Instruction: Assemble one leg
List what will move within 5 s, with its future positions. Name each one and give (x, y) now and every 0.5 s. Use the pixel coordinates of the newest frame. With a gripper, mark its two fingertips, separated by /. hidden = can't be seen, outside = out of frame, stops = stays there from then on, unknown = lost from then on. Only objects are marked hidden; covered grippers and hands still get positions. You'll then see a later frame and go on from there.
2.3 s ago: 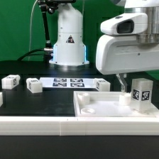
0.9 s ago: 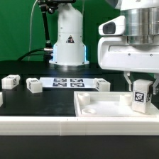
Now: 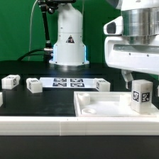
gripper: (136, 89)/(156, 94) (130, 89)/outside (129, 90)/outside (137, 91)/(152, 90) (137, 90)/(151, 90) (138, 90)/(151, 92) (140, 89)/(150, 92) (133, 88)/(156, 94) (127, 89)/(158, 91) (126, 90)/(157, 88) (131, 90)/(150, 89)

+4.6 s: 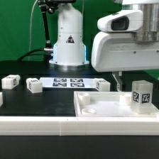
gripper: (126, 90)/(156, 88) (133, 90)/(149, 89) (133, 90)/(147, 90) (136, 89)/(148, 92) (137, 89)/(146, 92) (130, 87)/(154, 94) (131, 89)/outside (132, 91)/outside (131, 93)/(156, 91) (137, 92)/(150, 91) (136, 91)/(151, 92)

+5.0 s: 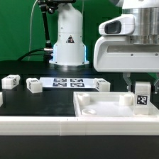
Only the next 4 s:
gripper: (136, 91)/(151, 92) (138, 91)/(151, 93) (140, 90)/(150, 94) (133, 89)/outside (132, 91)/outside (131, 92)/outside (132, 93)/(158, 91) (138, 92)/(151, 91) (136, 92)/(151, 92)

